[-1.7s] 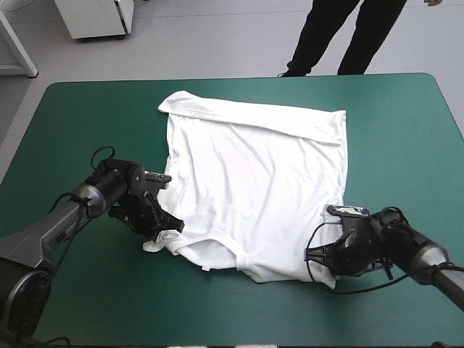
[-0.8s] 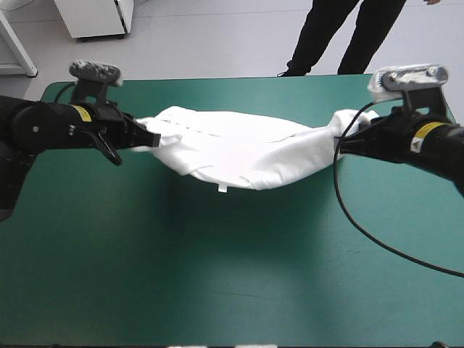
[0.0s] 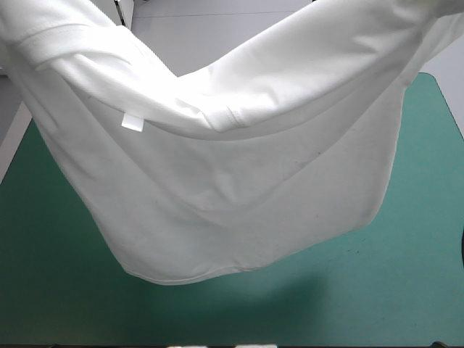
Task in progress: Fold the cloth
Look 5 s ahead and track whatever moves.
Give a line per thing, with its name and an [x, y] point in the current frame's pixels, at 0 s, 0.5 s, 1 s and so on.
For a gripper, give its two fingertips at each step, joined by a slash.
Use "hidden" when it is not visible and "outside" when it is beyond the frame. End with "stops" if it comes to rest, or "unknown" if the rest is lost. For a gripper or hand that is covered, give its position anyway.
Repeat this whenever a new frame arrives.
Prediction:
white t-shirt: [232, 145] [244, 169] [255, 194] [257, 198] stops
left gripper: outside outside [188, 111]/[185, 109] [186, 108]/[182, 106] [179, 108]/[172, 103] [167, 104]/[155, 98] [142, 152]/[131, 143] [125, 219]/[117, 207] [131, 239]/[127, 227] [136, 242]/[133, 234] [138, 242]/[136, 238]
right gripper: outside outside [336, 91]/[339, 88] [333, 101]/[336, 99] [327, 111]/[338, 107] [333, 110]/[346, 105] [339, 143]/[347, 132] [344, 152]/[352, 139] [344, 152]/[353, 139] [345, 152]/[354, 139] [349, 181]/[357, 167]

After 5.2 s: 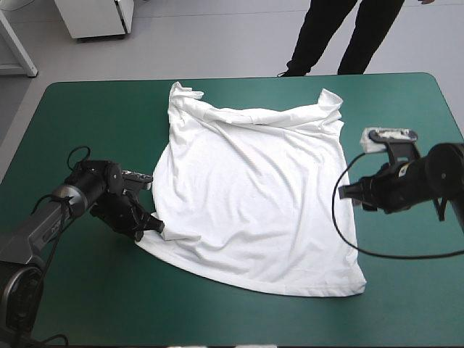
white t-shirt: [257, 199] [257, 199] [257, 199] [255, 197] [253, 181] [249, 140] [250, 108] [230, 121] [216, 117] [227, 69] [237, 69]
left gripper: [138, 241]/[136, 239] [138, 241]/[136, 239] [139, 241]/[136, 238] [142, 235]/[140, 233] [143, 208]/[141, 205] [133, 133]/[131, 128] [88, 42]/[87, 37] outside outside outside [160, 73]/[157, 70]
right gripper: [353, 207]/[360, 193] [352, 283]/[356, 267] [349, 290]/[352, 280] [347, 278]/[348, 272] [348, 239]/[349, 235] [365, 153]/[367, 148] [414, 58]/[417, 52] outside outside outside [315, 71]/[317, 68]

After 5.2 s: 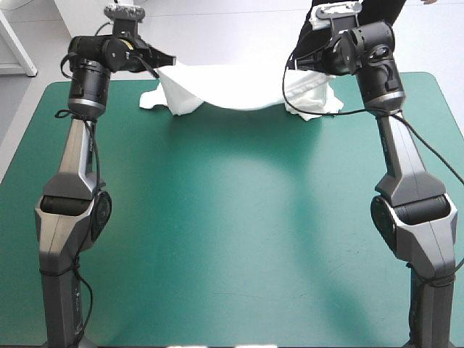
white t-shirt: [242, 88] [247, 111] [252, 124] [248, 178] [245, 212] [244, 215] stops
left gripper: [160, 73]/[157, 70] [161, 116]/[158, 114] [161, 150]/[158, 148] [145, 258]/[143, 254] [116, 299]/[115, 294] [117, 313]/[119, 291] [103, 267]/[108, 244] [122, 206]/[124, 185] [129, 175]/[127, 160] [140, 169]/[136, 157] [152, 175]/[145, 165]
right gripper: [315, 71]/[317, 68] [322, 145]/[324, 143] [338, 186]/[340, 183] [356, 262]/[358, 258] [363, 295]/[364, 290] [360, 304]/[360, 283] [370, 241]/[370, 218] [369, 222]/[370, 198] stops

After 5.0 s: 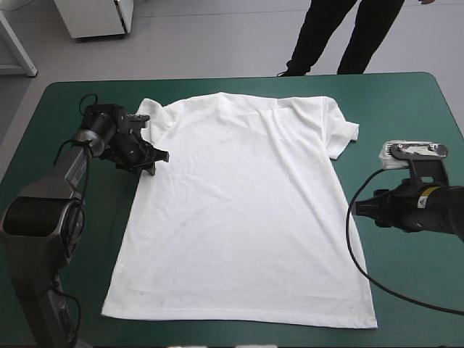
white t-shirt: [244, 215] [244, 215] [244, 215] [244, 215] [244, 215] [248, 200] [249, 171] [246, 131] [247, 113] [249, 96] [251, 112]
left gripper: [153, 175]/[146, 165] [149, 175]/[146, 173] [149, 175]/[146, 173] [149, 175]/[146, 173] [149, 175]/[146, 173] [147, 150]/[144, 147] [136, 115]/[134, 112] [114, 76]/[112, 71] [113, 58]/[111, 54] [131, 52]/[129, 48] [143, 103]/[140, 99]
right gripper: [372, 220]/[373, 196] [367, 215]/[369, 192] [336, 184]/[345, 172] [325, 179]/[337, 171] [323, 180]/[333, 175] [329, 151]/[335, 147] [339, 113]/[342, 110] [355, 74]/[357, 70] [357, 60]/[359, 56] [344, 61]/[346, 57] [340, 109]/[342, 106]

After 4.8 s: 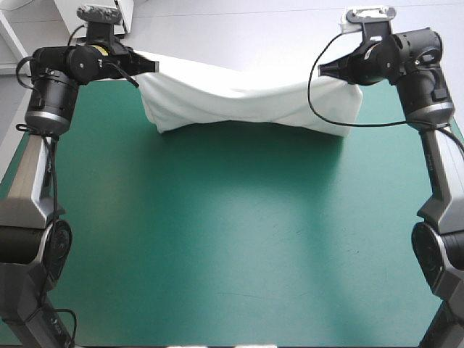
white t-shirt: [251, 96] [250, 147] [253, 187] [251, 209] stops
left gripper: [141, 73]/[138, 70] [147, 164]/[144, 161] [141, 231]/[139, 228] [138, 266]/[136, 261] [129, 232]/[128, 212] [130, 258]/[126, 239] [138, 262]/[134, 246] [146, 267]/[141, 254] [146, 267]/[142, 258] [145, 267]/[142, 261] [144, 266]/[142, 263]
right gripper: [339, 80]/[341, 76] [343, 171]/[345, 168] [350, 243]/[352, 240] [351, 267]/[353, 262] [357, 224]/[360, 203] [368, 228]/[372, 202] [368, 228]/[372, 202] [368, 228]/[372, 202] [364, 241]/[368, 217] [360, 257]/[364, 236] [355, 270]/[359, 254]

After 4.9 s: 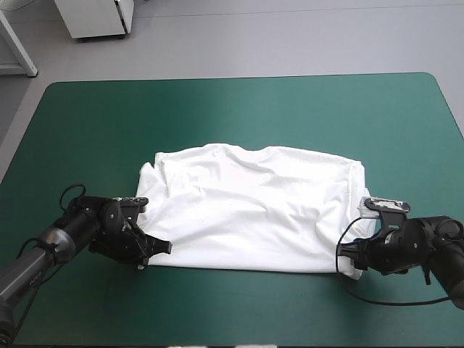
white t-shirt: [251, 210] [251, 210] [252, 203] [254, 195] [257, 168] [257, 161] stops
left gripper: [144, 266]/[142, 263] [144, 266]/[142, 263] [149, 243]/[147, 240] [155, 214]/[152, 211] [157, 161]/[155, 157] [170, 135]/[167, 132] [177, 147]/[173, 144] [201, 145]/[194, 141] [224, 143]/[215, 137] [239, 148]/[230, 142] [247, 158]/[240, 154]
right gripper: [356, 270]/[360, 252] [353, 272]/[355, 265] [351, 249]/[353, 245] [350, 221]/[351, 218] [356, 167]/[358, 163] [341, 140]/[344, 137] [344, 152]/[347, 148] [347, 152]/[354, 147] [349, 152]/[360, 146] [357, 148]/[369, 141] [368, 142]/[378, 134]

